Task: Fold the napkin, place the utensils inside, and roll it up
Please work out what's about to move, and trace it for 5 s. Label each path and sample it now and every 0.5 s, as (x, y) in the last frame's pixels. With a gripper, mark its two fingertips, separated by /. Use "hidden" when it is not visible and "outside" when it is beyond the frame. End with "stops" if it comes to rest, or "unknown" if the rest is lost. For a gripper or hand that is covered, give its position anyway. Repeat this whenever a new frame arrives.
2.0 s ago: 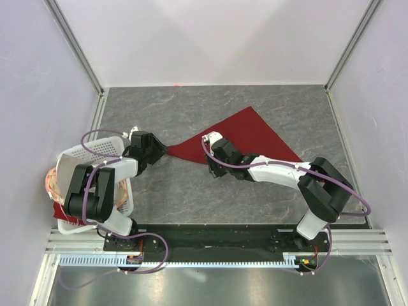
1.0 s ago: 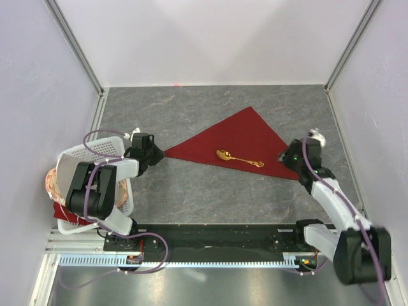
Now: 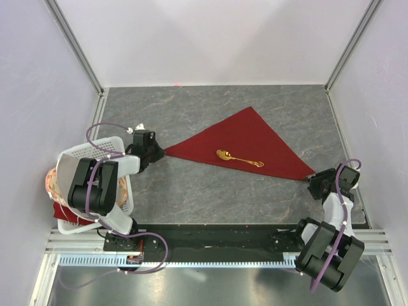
dark red cloth napkin: (242, 145) (242, 145) (242, 145) (242, 145) (242, 145) (242, 145) (241, 144) (238, 144) (232, 143) (227, 142) (226, 142)
robot's right gripper: (305, 177)/(308, 186) (310, 178)/(313, 186) (310, 175)/(313, 184) (311, 174)/(314, 183) (315, 177)/(317, 183) (317, 179)/(317, 179) (320, 174)/(320, 174) (299, 154)/(299, 154) (254, 147)/(254, 147) (228, 145)/(228, 145) (219, 150)/(219, 150)

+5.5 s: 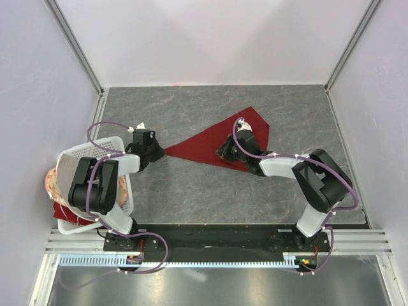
dark red cloth napkin: (225, 142) (225, 142) (225, 142) (225, 142) (225, 142) (231, 142) (238, 141) (241, 141) stops
robot's left gripper: (165, 152)/(165, 152) (165, 152)/(165, 151) (164, 153)/(169, 150) (162, 152)/(165, 150) (164, 149)/(164, 149) (184, 137)/(184, 137) (210, 119)/(210, 119) (230, 128)/(230, 128) (252, 148)/(252, 148) (256, 168)/(256, 168) (256, 167)/(256, 167)
robot's right gripper: (217, 152)/(217, 152) (211, 150)/(219, 151) (219, 138)/(228, 139) (231, 141)/(240, 143) (232, 144)/(241, 146) (237, 153)/(247, 155) (240, 161)/(250, 162) (244, 163)/(254, 165) (265, 159)/(277, 164) (266, 162)/(278, 168) (264, 162)/(277, 168)

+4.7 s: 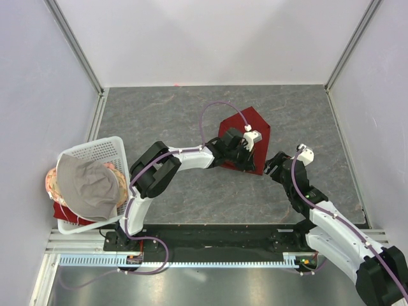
robot's left gripper: (255, 170)/(255, 170) (256, 166)/(256, 166) (255, 165)/(261, 170) (242, 146)/(252, 152) (206, 152)/(218, 153) (207, 152)/(217, 152) (209, 159)/(219, 158) (212, 157)/(222, 156) (214, 160)/(220, 158) (217, 157)/(220, 156) (219, 155)/(219, 155)
robot's right gripper: (265, 162)/(278, 168) (264, 163)/(276, 169) (264, 162)/(277, 168) (263, 155)/(277, 162) (262, 164)/(271, 168) (260, 167)/(265, 169) (261, 168)/(261, 168) (261, 168)/(261, 168) (260, 167)/(260, 167) (259, 166)/(260, 167) (257, 162)/(266, 164)

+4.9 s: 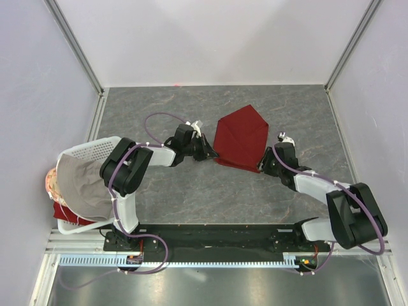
dark red cloth napkin: (241, 139) (240, 139) (238, 139) (238, 140) (236, 140) (234, 141) (231, 143) (226, 149) (222, 156) (221, 158) (222, 160)
robot's left gripper: (219, 156)/(219, 156) (217, 155)/(217, 155) (216, 156)/(216, 156) (215, 156)/(215, 156) (212, 156)/(212, 156) (211, 157)/(212, 156) (196, 157)/(207, 152) (189, 157)/(201, 155) (188, 163)/(200, 162) (191, 170)/(199, 169) (198, 167)/(198, 167)
robot's right gripper: (257, 165)/(263, 167) (236, 163)/(251, 158) (217, 167)/(230, 157) (219, 165)/(232, 155) (224, 164)/(233, 158) (225, 164)/(228, 162) (219, 164)/(219, 164) (214, 173)/(214, 173) (213, 178)/(213, 178) stops

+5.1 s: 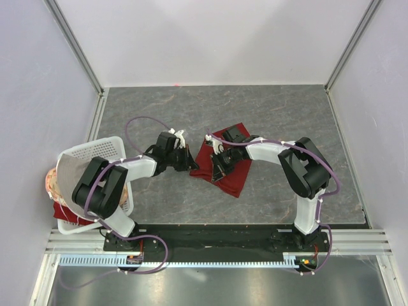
robot's left gripper: (198, 167)/(198, 167) (197, 169)/(197, 169) (195, 170)/(195, 170) (195, 170)/(195, 170) (188, 171)/(199, 169) (179, 167)/(192, 166) (184, 169)/(197, 171) (189, 178)/(202, 183) (189, 177)/(202, 182) (191, 173)/(202, 178) (190, 171)/(200, 174)
robot's right gripper: (213, 181)/(213, 181) (205, 178)/(212, 169) (201, 191)/(212, 174) (204, 183)/(207, 177) (205, 181)/(205, 181) (207, 185)/(207, 185) stops

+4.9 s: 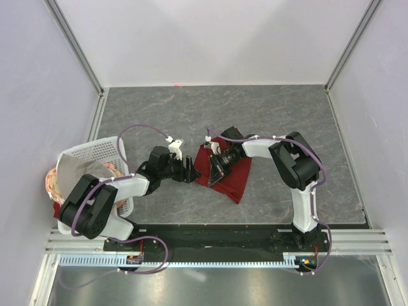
robot's right gripper: (210, 184)/(210, 184) (210, 184)/(210, 184) (210, 184)/(210, 184) (215, 180)/(223, 173) (224, 191)/(234, 181) (227, 191)/(233, 184) (227, 194)/(227, 194) (225, 195)/(228, 193) (217, 197)/(224, 190) (221, 193)/(230, 185) (213, 203)/(221, 194)

